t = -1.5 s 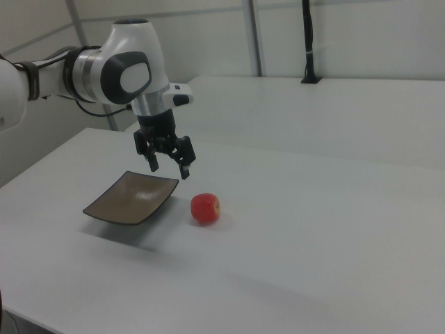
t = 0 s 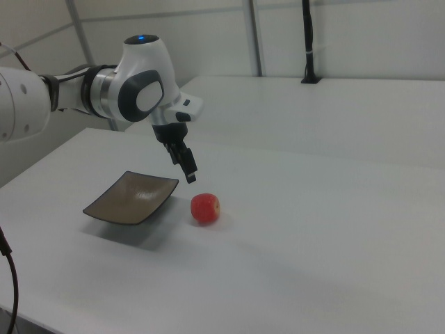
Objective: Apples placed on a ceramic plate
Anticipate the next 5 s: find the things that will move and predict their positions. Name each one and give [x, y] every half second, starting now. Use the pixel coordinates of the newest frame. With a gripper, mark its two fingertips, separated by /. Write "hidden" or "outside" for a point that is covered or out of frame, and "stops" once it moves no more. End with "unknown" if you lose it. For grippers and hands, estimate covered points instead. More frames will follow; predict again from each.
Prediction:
red apple: [205, 208] [205, 208] [205, 208] [205, 208] [205, 208] [204, 197] [202, 181] [184, 171] [153, 166] [136, 182] [133, 196]
gripper: [192, 181]/[179, 164] [197, 182]/[189, 162] [201, 189]/[200, 167] [202, 199]/[202, 177] [203, 214]/[204, 193] [205, 215]/[205, 198] [203, 196]/[203, 180] [187, 171]/[186, 154] [151, 169]/[149, 153] [138, 180]/[135, 165] [136, 183]/[132, 164]

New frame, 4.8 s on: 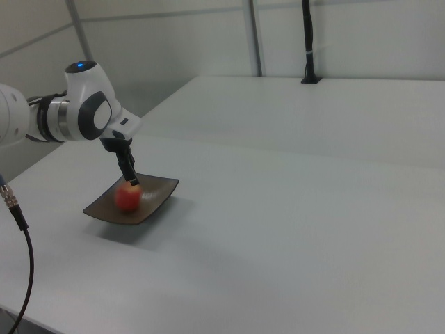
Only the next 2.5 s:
red apple: [128, 197] [144, 193] [121, 199] stops
gripper: [136, 184]/[132, 164] [137, 182]/[132, 162] [137, 181]/[127, 166] [159, 174]/[134, 170] [184, 166]/[157, 159] [186, 169]/[158, 161]

